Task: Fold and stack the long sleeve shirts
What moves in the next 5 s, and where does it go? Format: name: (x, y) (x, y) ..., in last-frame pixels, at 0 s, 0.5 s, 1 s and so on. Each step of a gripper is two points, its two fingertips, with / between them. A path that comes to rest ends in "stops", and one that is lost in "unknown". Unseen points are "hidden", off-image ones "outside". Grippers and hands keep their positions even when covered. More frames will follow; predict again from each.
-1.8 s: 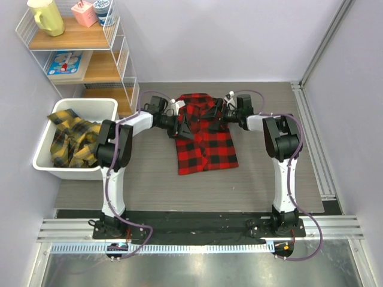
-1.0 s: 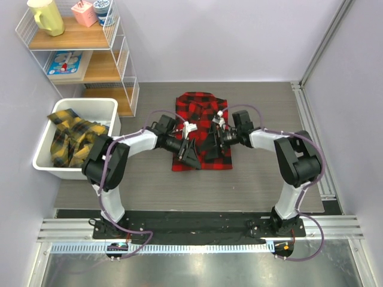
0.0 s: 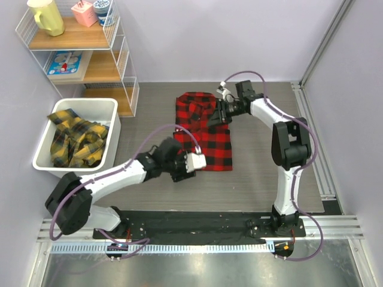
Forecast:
red and black plaid shirt: (202, 132) (202, 132) (204, 137) (206, 150) (206, 152) (205, 157) (200, 169) (200, 164) (199, 161) (198, 166) (199, 178)
robot's left gripper: (186, 164)/(188, 175) (199, 165)/(199, 174) (199, 169)/(199, 169) (201, 167)/(201, 167) (201, 161)/(200, 161) (201, 170)/(201, 171) (203, 159)/(203, 159) (200, 150)/(200, 151) (192, 151)/(192, 153) (192, 158)/(192, 160) (198, 162)/(197, 167)
robot's right gripper: (206, 126)/(208, 127) (197, 141)/(199, 141) (198, 146)/(199, 146) (200, 171)/(201, 171) (208, 132)/(212, 131) (203, 139)/(206, 138) (200, 156)/(203, 156) (203, 142)/(207, 140) (202, 133)/(206, 131) (200, 137)/(203, 136) (202, 148)/(205, 148)

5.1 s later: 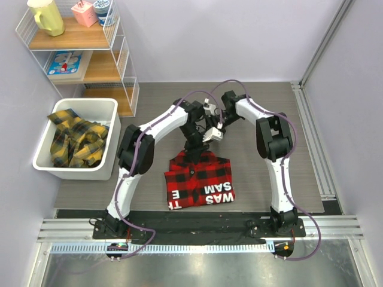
red and black plaid shirt: (199, 181) (199, 181) (200, 181) (200, 179) (200, 177) (198, 173) (197, 169) (197, 168) stops
robot's left gripper: (198, 158)/(197, 165) (185, 170)/(186, 175) (188, 169)/(188, 169) (193, 159)/(193, 159) (192, 155)/(192, 155) (192, 151)/(192, 151) (193, 146)/(193, 146) (194, 142)/(195, 145) (182, 135)/(185, 142) (181, 147)/(184, 153) (182, 150)/(182, 150)
robot's right gripper: (203, 143)/(207, 143) (201, 148)/(203, 148) (202, 153)/(204, 153) (203, 154)/(204, 154) (203, 154)/(205, 154) (203, 153)/(205, 153) (204, 151)/(205, 151) (208, 144)/(210, 143) (223, 141)/(229, 138) (222, 155)/(227, 152) (227, 147)/(227, 147)

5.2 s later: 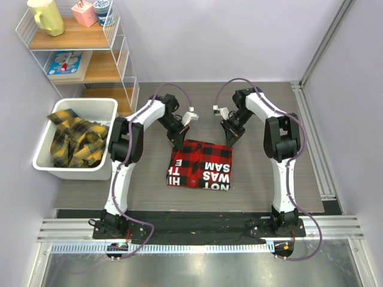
red and black plaid shirt: (200, 165) (201, 161) (202, 157) (212, 148) (215, 146) (217, 144) (214, 142) (212, 140) (199, 119) (194, 109) (216, 143)
robot's left gripper: (182, 149)/(182, 149) (173, 134)/(182, 140) (195, 166)/(201, 166) (180, 165)/(188, 169) (174, 127)/(187, 132) (185, 137)/(192, 134) (191, 143)/(195, 140) (197, 141)/(199, 139) (190, 105)/(190, 105) (203, 139)/(203, 140) (217, 157)/(218, 172)
robot's right gripper: (229, 147)/(229, 147) (222, 129)/(234, 124) (202, 162)/(210, 165) (216, 148)/(228, 149) (220, 130)/(231, 120) (215, 144)/(223, 132) (212, 143)/(218, 131) (210, 143)/(216, 130) (232, 130)/(245, 125) (254, 132)/(268, 134) (255, 140)/(268, 144)

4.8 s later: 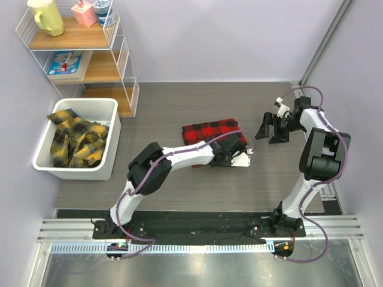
red and black plaid shirt: (215, 142) (217, 143) (217, 143) (218, 151) (214, 151) (209, 150) (205, 149) (213, 147) (260, 128) (278, 121) (277, 120)
robot's left gripper: (216, 155)/(216, 161) (215, 151)/(219, 166) (202, 180)/(203, 182) (193, 126)/(196, 128) (183, 133)/(190, 136) (193, 144)/(198, 146) (176, 125)/(191, 130) (162, 116)/(179, 121) (162, 117)/(177, 123) (162, 117)/(177, 123) (160, 123)/(175, 129)
robot's right gripper: (255, 138)/(269, 142) (245, 118)/(256, 117) (217, 130)/(219, 128) (218, 167)/(223, 163) (225, 136)/(230, 131) (236, 157)/(242, 152) (225, 137)/(240, 128) (198, 154)/(213, 144) (266, 132)/(279, 124) (273, 125)/(285, 116) (270, 139)/(288, 137)

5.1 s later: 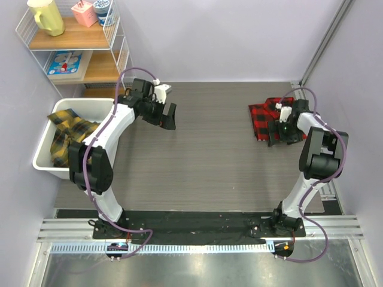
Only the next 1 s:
red and black plaid shirt: (277, 120) (276, 110) (276, 97)
robot's left gripper: (159, 122)/(175, 128) (157, 119)/(173, 125) (160, 111)/(176, 116)
robot's right gripper: (270, 145)/(287, 144) (266, 121)/(284, 121) (265, 113)/(283, 112)

